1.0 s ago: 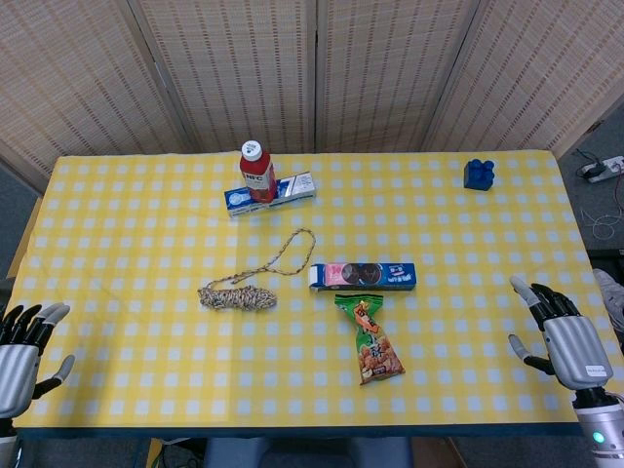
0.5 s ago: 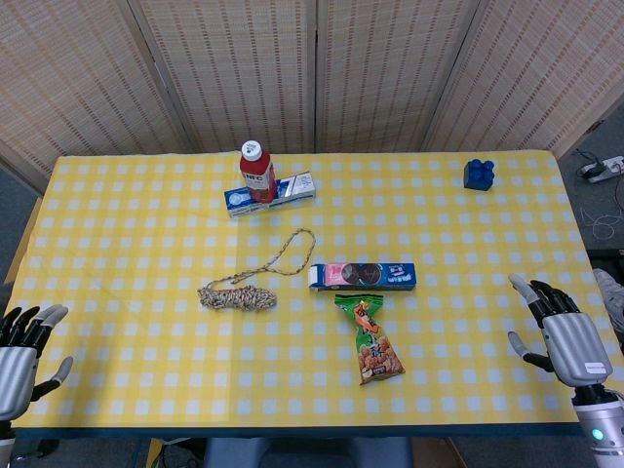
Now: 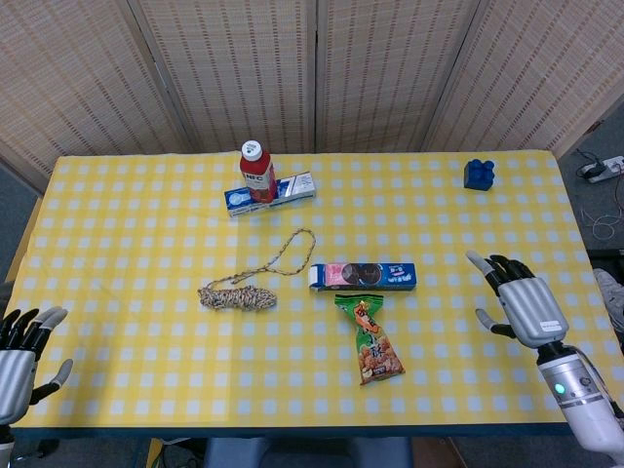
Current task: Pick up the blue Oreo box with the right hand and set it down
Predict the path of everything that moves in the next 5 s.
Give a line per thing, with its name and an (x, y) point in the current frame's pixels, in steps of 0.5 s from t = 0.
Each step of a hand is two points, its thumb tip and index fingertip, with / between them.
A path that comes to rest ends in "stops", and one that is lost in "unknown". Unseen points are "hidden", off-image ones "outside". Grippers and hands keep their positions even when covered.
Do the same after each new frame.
blue Oreo box: (364, 276) (364, 276) (364, 276) (362, 275) (339, 268) (314, 253) (325, 245) (350, 233) (325, 262) (342, 276) (344, 280)
small blue cookie packet: hidden hidden hidden hidden hidden (280, 269) (276, 270) (296, 274) stops
right robot hand: (478, 310)/(468, 253) (428, 292)/(411, 244) (408, 290)/(393, 249) (398, 287)/(390, 256) (372, 274)/(365, 245) (340, 256)/(331, 228) (357, 253)/(345, 219) (379, 243)/(370, 210) (358, 269)/(346, 238) (375, 284)/(363, 248) (406, 287)/(401, 233)

